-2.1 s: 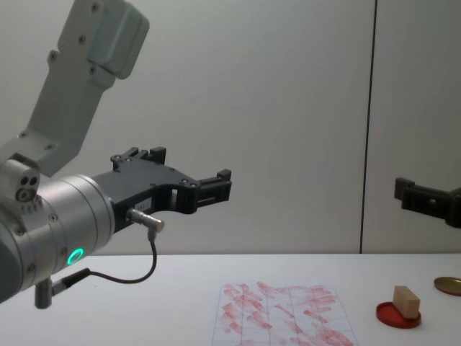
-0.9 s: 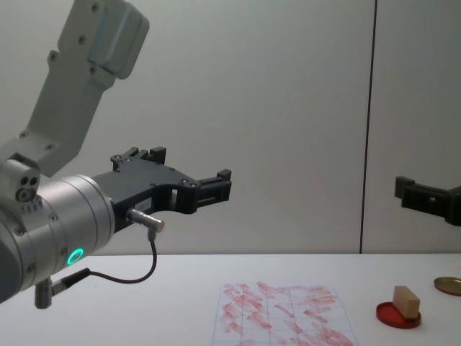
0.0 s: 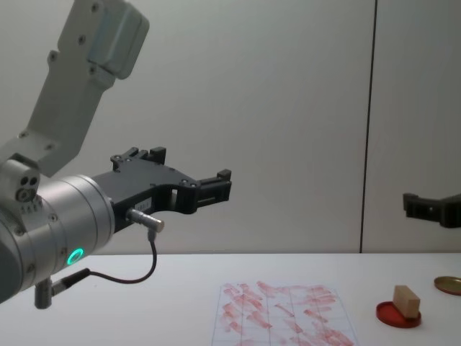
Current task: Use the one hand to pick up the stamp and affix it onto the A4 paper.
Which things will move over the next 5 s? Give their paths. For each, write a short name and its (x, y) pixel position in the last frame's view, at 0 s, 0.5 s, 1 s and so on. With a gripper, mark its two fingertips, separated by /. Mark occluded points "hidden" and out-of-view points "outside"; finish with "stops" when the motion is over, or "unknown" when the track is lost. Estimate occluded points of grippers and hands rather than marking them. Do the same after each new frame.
wooden stamp block: (406, 302) (406, 302) (406, 302) (406, 302) (406, 302) (406, 302) (407, 302) (411, 304) (413, 302) (404, 274) (377, 236)
robot's right gripper: (404, 202)/outside (412, 222)/outside (411, 246)/outside (409, 270)/outside (397, 282)/(448, 278) (384, 290)/(428, 286) (391, 295)/(412, 293) (405, 302)/(416, 300) (408, 305)/(420, 303) (396, 269)/(408, 268) (373, 223)/(384, 222)

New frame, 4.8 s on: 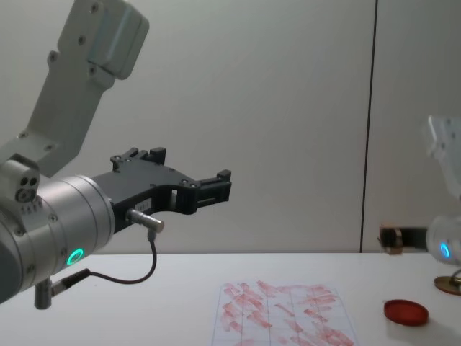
wooden stamp block: (391, 239) (357, 233) (330, 269) (331, 299) (330, 324) (328, 340) (329, 345) (332, 345) (334, 343) (333, 318) (330, 239)
paper sheet with red marks: (284, 319) (284, 319) (284, 319) (284, 319) (284, 319) (284, 319) (285, 321) (288, 323) (292, 320) (292, 314) (292, 316)
robot's right gripper: (384, 234)/(396, 233) (350, 227)/(362, 225) (322, 265)/(334, 262) (321, 298)/(334, 294) (321, 321)/(332, 317) (318, 340)/(330, 335) outside/(332, 344) outside outside (325, 330)/(337, 328) (318, 237)/(330, 236)

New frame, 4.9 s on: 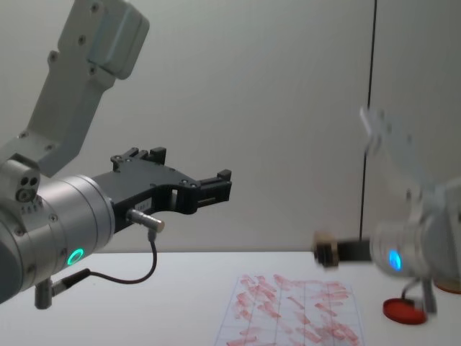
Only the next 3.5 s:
wooden stamp block: (326, 250) (349, 192) (390, 211) (411, 252) (413, 278) (414, 300) (418, 301) (418, 301)
robot's right gripper: (317, 252)/(330, 251) (342, 194)/(354, 192) (381, 212)/(394, 211) (404, 253)/(416, 251) (409, 280)/(420, 278) (397, 295)/(416, 292) (381, 285)/(423, 279) (374, 237)/(423, 232)

